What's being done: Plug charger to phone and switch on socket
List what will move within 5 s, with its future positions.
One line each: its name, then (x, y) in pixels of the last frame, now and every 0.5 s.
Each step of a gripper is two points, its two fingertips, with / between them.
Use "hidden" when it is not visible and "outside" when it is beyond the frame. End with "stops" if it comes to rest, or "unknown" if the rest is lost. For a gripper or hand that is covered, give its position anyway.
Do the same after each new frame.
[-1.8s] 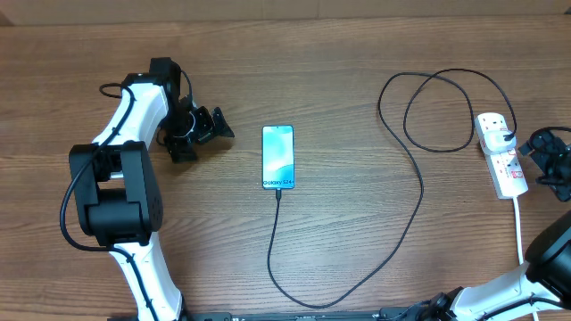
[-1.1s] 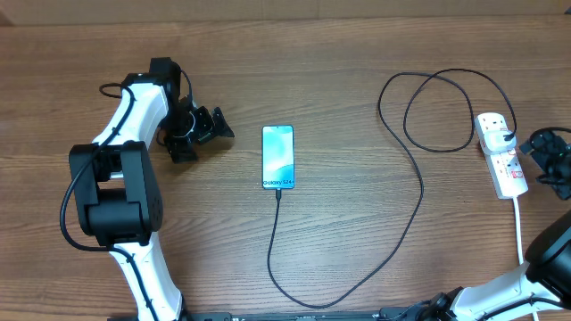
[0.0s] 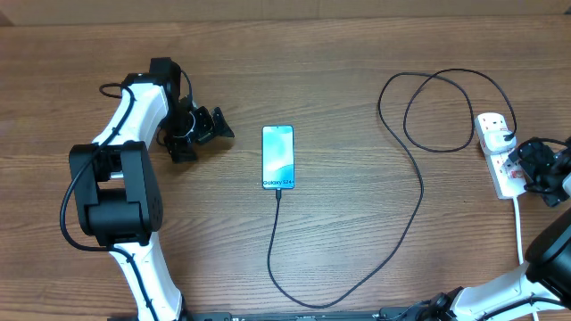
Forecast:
robot's right gripper: (516, 154)/(542, 185) (515, 152)/(541, 183) (512, 153)/(538, 184) (512, 154)/(537, 185) (511, 157)/(537, 189) (512, 156)/(541, 187) (499, 161)/(527, 191) (490, 165)/(524, 191) stops

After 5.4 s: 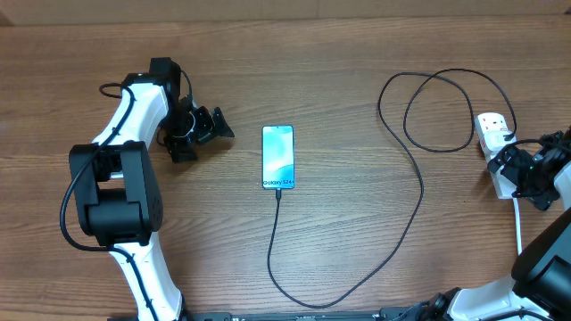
robot's left gripper: (199, 158)/(231, 137) (199, 158)/(231, 137) (196, 149)/(229, 128) (141, 115)/(187, 94) (120, 152)/(170, 129) (146, 116)/(192, 106) (161, 138)/(205, 135) (170, 175)/(211, 173) (171, 194)/(211, 191) (158, 191)/(203, 190) (154, 186)/(203, 191)

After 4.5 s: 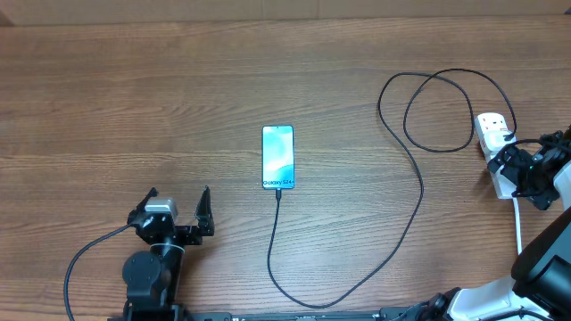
robot's right gripper: (490, 165)/(524, 191) (490, 165)/(524, 191) (490, 165)/(524, 191) (490, 165)/(524, 191) (490, 165)/(524, 191) (491, 163)/(525, 190) (521, 136)/(562, 164) (521, 116)/(569, 139) (478, 106)/(533, 120) (427, 134)/(474, 141) (402, 170)/(442, 174)

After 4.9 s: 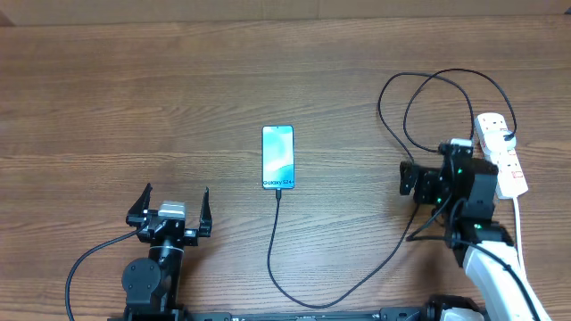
robot's right gripper: (403, 166)/(444, 170) (399, 185)/(437, 190) (399, 191)/(437, 197) (399, 196)/(436, 203) (404, 189)/(442, 194) (398, 185)/(443, 176) stops

